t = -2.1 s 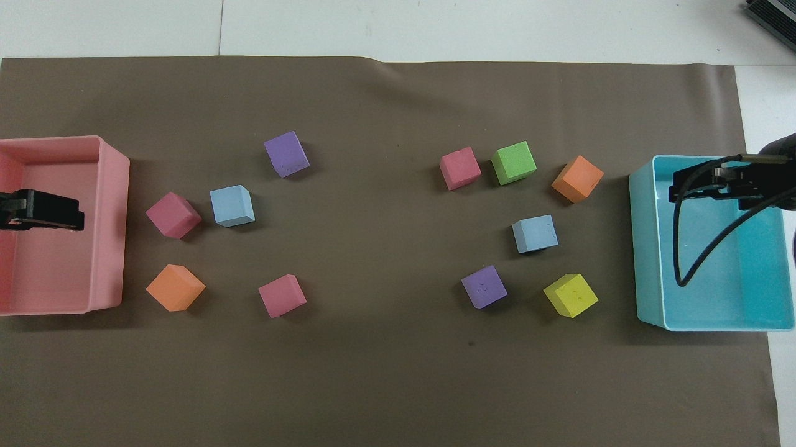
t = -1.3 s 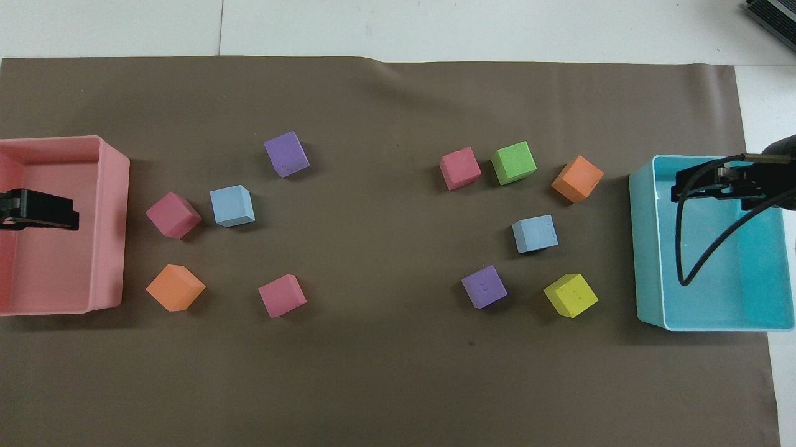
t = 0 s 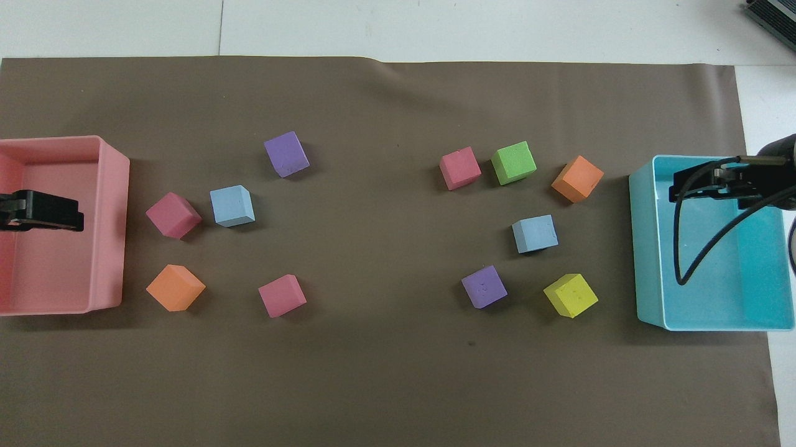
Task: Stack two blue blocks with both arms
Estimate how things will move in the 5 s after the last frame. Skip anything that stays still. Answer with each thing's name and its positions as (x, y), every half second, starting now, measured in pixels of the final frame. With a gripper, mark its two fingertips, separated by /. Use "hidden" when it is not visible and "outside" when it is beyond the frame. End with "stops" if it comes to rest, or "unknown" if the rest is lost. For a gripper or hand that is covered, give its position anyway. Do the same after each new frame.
light blue block: (535, 233) (535, 233) (535, 233) (535, 233) (535, 233) (535, 233) (535, 233) (535, 233) (533, 233) (529, 223) (505, 212)
robot's left gripper: (72, 221)/outside (132, 219)/(56, 228) (175, 209)/(108, 219) (196, 202)/(134, 214) (196, 202)/(134, 213) (195, 201)/(133, 213) (156, 191)/(87, 201) (111, 188)/(35, 197) stops
robot's right gripper: (739, 201)/(675, 195) (708, 202)/(647, 199) (645, 206)/(591, 207) (626, 206)/(575, 209) (600, 211)/(551, 215) (573, 217)/(527, 223) (554, 229)/(511, 236) (554, 231)/(513, 238) (546, 233)/(520, 237) (547, 222)/(520, 226) (526, 206)/(497, 210)

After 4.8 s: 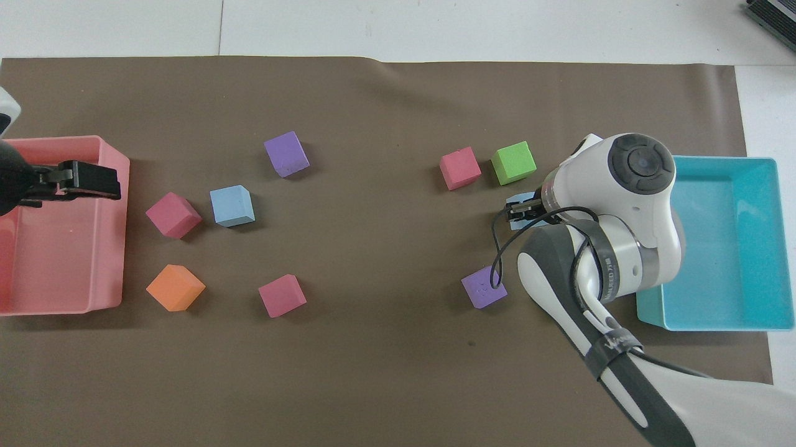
light blue block: (526, 211) (480, 214) hidden hidden hidden hidden hidden hidden hidden (384, 268) (384, 268)
robot's left gripper: (110, 189)/(35, 197) (105, 187)/(29, 196) (84, 193)/(5, 201) (73, 193)/outside (78, 194)/outside (72, 194)/outside (71, 194)/outside (71, 194)/outside (72, 194)/outside (136, 197)/(62, 214) (231, 207)/(175, 223)
robot's right gripper: (544, 209)/(516, 214) (497, 207)/(467, 211) (446, 228)/(415, 233) (406, 242)/(377, 246) (404, 251)/(375, 253) (397, 264)/(369, 266) (400, 268)/(373, 269) (402, 269)/(374, 271) (406, 263)/(361, 262) (432, 248)/(383, 243) (453, 247)/(414, 242)

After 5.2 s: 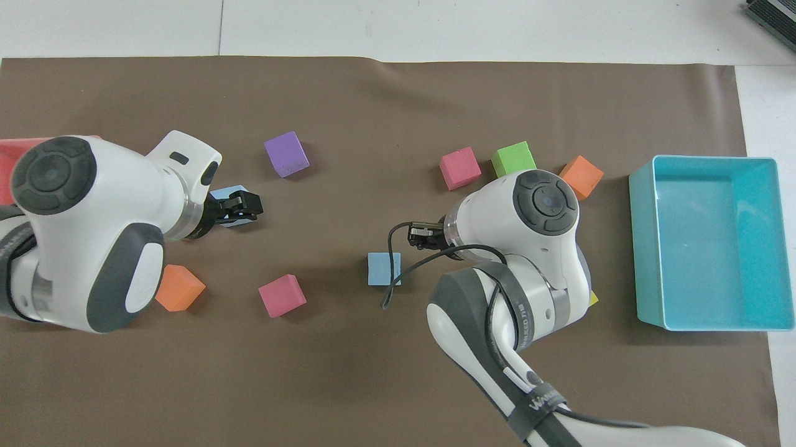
light blue block: (233, 205) (233, 205) (233, 205) (233, 205) (233, 205) (233, 205) (233, 205) (233, 205) (235, 205) (233, 203) (247, 197)
robot's left gripper: (251, 212)/(200, 228) (268, 208)/(222, 222) (249, 203)/(200, 212) (242, 197)/(195, 206) (245, 195)/(198, 203) (249, 195)/(204, 203) (254, 197)/(210, 205) (254, 198)/(213, 205) (250, 199)/(218, 205) (247, 197)/(220, 202) (247, 187)/(218, 193)
robot's right gripper: (443, 247)/(421, 243) (430, 253)/(429, 253) (423, 262)/(423, 262) (421, 265)/(420, 265) (418, 264)/(418, 264) (418, 264)/(418, 264) (416, 265)/(416, 265) stops

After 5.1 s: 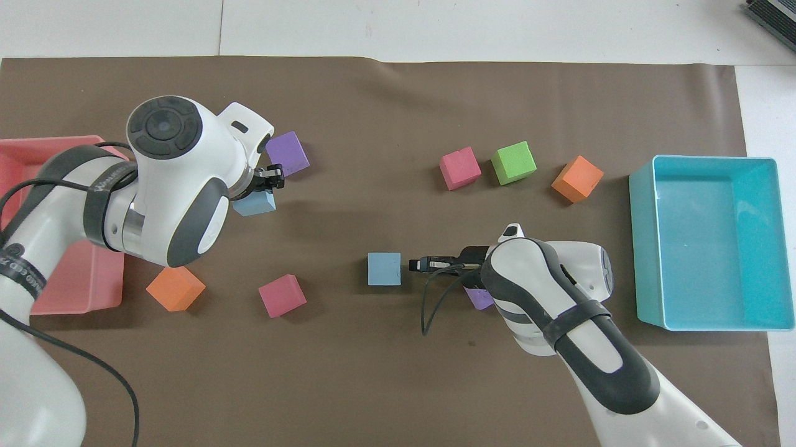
light blue block: (252, 195) (317, 222) (348, 251) hidden hidden hidden hidden hidden hidden hidden hidden
robot's left gripper: (266, 186)/(236, 192) (330, 209)/(298, 216) (364, 241)/(331, 246) (385, 261)/(353, 265) (394, 264)/(363, 268) (404, 266)/(373, 270) stops

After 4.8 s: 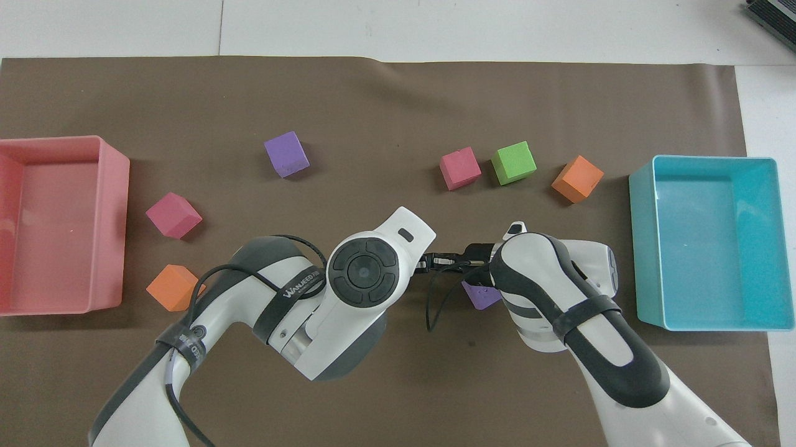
robot's left gripper: (401, 262)/(372, 265) (400, 263)/(371, 266) (399, 263)/(371, 266) (398, 263)/(370, 265) (398, 263)/(370, 265) (399, 262)/(369, 264) (401, 262)/(367, 265) (405, 262)/(363, 265) (407, 261)/(363, 264) (409, 258)/(362, 262) (399, 238)/(348, 243)

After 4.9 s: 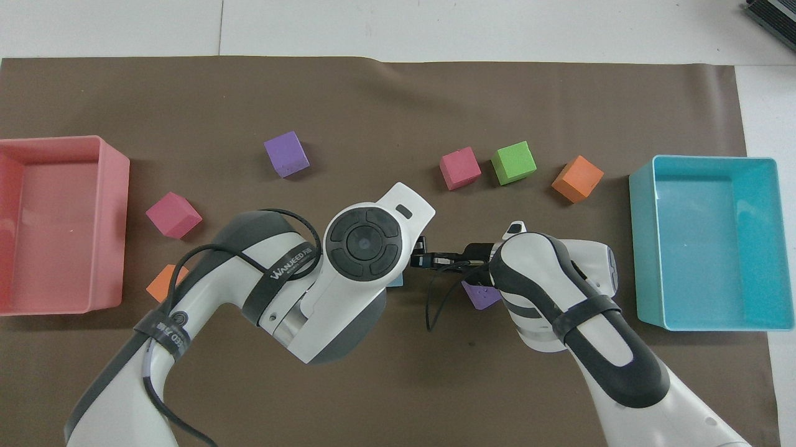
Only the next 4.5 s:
robot's left gripper: (404, 244)/(354, 249) (339, 210)/(281, 214) (298, 205)/(237, 209) (205, 198)/(139, 202) (146, 200)/(74, 208) (136, 211)/(61, 221) (133, 216)/(58, 225) (126, 213)/(49, 222) stops
robot's right gripper: (413, 261)/(413, 261) (413, 259)/(412, 259) (427, 251)/(411, 249) (442, 236)/(423, 233) (460, 222)/(438, 217) (504, 203)/(476, 201) (601, 187)/(564, 189) (691, 182)/(640, 179) (758, 205)/(690, 190) (770, 214)/(702, 198)

